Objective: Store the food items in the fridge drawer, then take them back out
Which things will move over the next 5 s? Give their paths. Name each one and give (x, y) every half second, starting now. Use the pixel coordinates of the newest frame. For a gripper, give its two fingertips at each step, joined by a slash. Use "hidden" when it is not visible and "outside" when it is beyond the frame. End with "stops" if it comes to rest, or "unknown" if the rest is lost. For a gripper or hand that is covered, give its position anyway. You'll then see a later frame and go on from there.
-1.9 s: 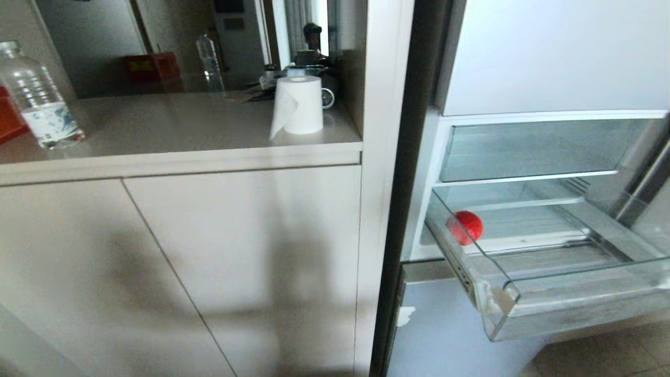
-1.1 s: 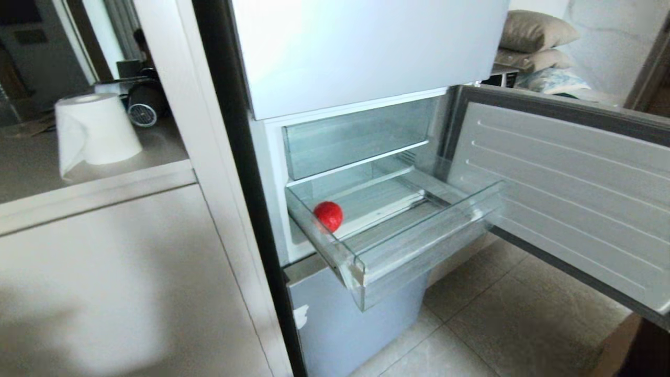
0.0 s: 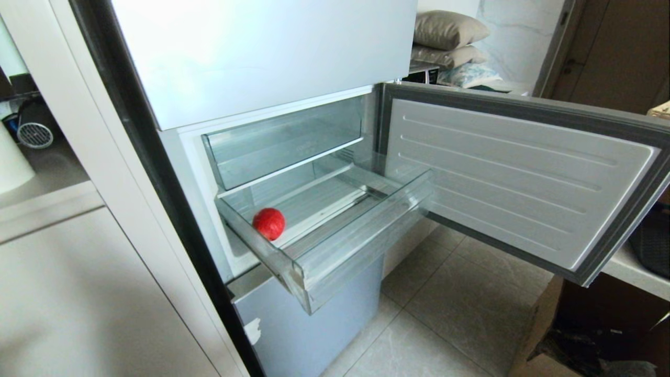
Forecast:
red apple: (269, 223) (269, 223) (269, 223) (269, 223) (269, 223) (269, 223) (269, 223) (269, 223) (308, 219) (377, 219) (462, 229)
clear plastic fridge drawer: (328, 224) (328, 224) (328, 224) (328, 224) (328, 224) (328, 224) (328, 224) (328, 224) (370, 224) (452, 234) (555, 258)
silver fridge door: (518, 179) (518, 179) (518, 179) (518, 179) (518, 179) (518, 179) (518, 179) (518, 179) (556, 187) (612, 195) hidden

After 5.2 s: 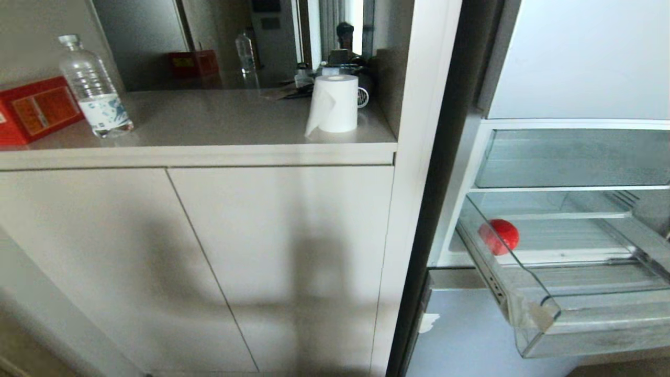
red apple: (498, 237) (507, 240) (507, 240) (506, 240) (505, 240) (505, 240) (504, 237) (497, 216) (491, 195) (495, 184) (495, 183)
orange fruit: hidden hidden (609, 253) (566, 266) (543, 260) (545, 256) (541, 250) (519, 227) (497, 204) (489, 197) (489, 197)
clear plastic fridge drawer: (597, 271) (606, 275) (606, 275) (606, 275) (606, 275) (606, 275) (604, 272) (588, 249) (572, 225) (562, 217) (561, 217)
right gripper: outside outside (579, 249)/(627, 248) (559, 242)/(621, 243) (571, 228)/(632, 229) outside outside outside (551, 246)/(556, 247) (539, 248)/(545, 248) (607, 279)/(652, 280)

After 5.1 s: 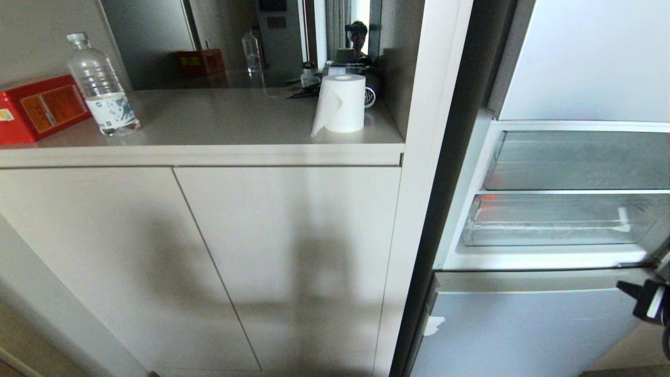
red apple: (495, 183) (495, 183) (495, 183) (494, 183) (436, 177) (349, 172) (277, 172) (259, 175) stops
orange fruit: (489, 197) (489, 197) (489, 197) (487, 197) (433, 190) (350, 185) (282, 185) (266, 188) stops
clear plastic fridge drawer: (561, 217) (561, 217) (561, 217) (559, 216) (495, 203) (401, 194) (325, 190) (307, 193) stops
silver fridge door: hidden hidden hidden (666, 260) (646, 216) (595, 193) (546, 185) (531, 181) stops
right gripper: (617, 284)/(668, 285) (658, 319)/(669, 323) outside outside outside outside outside outside outside outside outside

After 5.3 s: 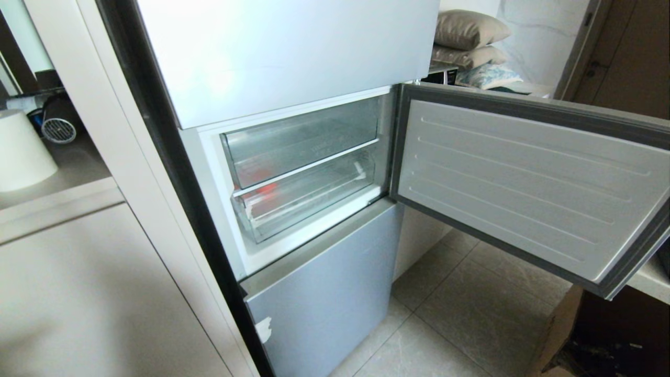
silver fridge door: (531, 181) (531, 181) (531, 181) (534, 190) (530, 202) (524, 214) (470, 213) (400, 203) (330, 193) (311, 182) (311, 182)
right gripper: outside outside outside outside outside outside outside outside (363, 178)/(368, 174) (393, 196)/(398, 191) (487, 227)/(493, 223)

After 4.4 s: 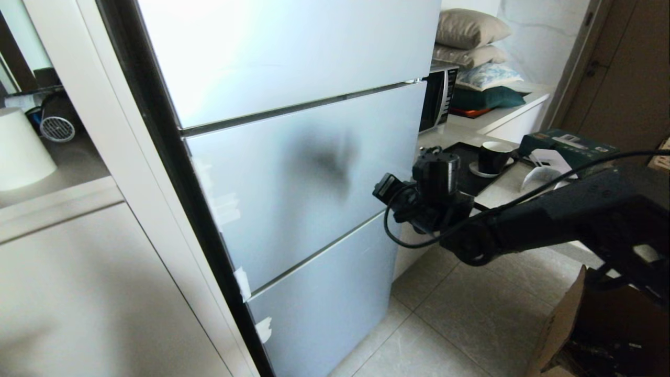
left gripper: outside outside outside outside outside outside outside outside outside (80, 238)/(85, 243) (116, 209)/(121, 214)
right gripper: (374, 190)/(379, 184) (468, 220)/(474, 216) (563, 251)/(569, 248) outside outside outside outside outside outside outside outside

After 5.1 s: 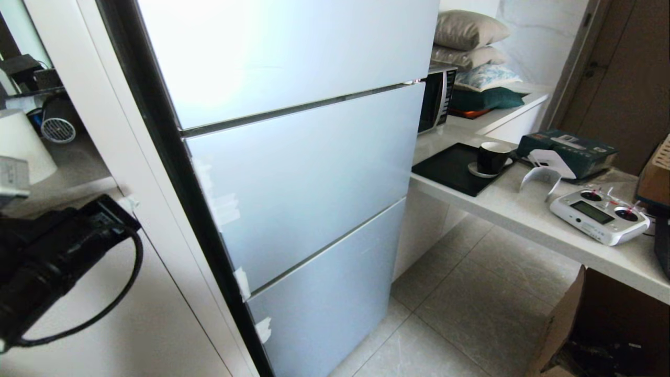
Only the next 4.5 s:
silver fridge door: (311, 182) (311, 182) (311, 182) (311, 183) (320, 191) (340, 201) (409, 222) (500, 224) (530, 206) (535, 195)
left gripper: (131, 198)/(135, 203) (172, 181)/(176, 186) (183, 175)/(187, 180) (197, 180)/(201, 185) (217, 188)/(221, 193) (250, 209)/(254, 215) (218, 258)/(223, 265) (66, 284)/(72, 293) outside outside

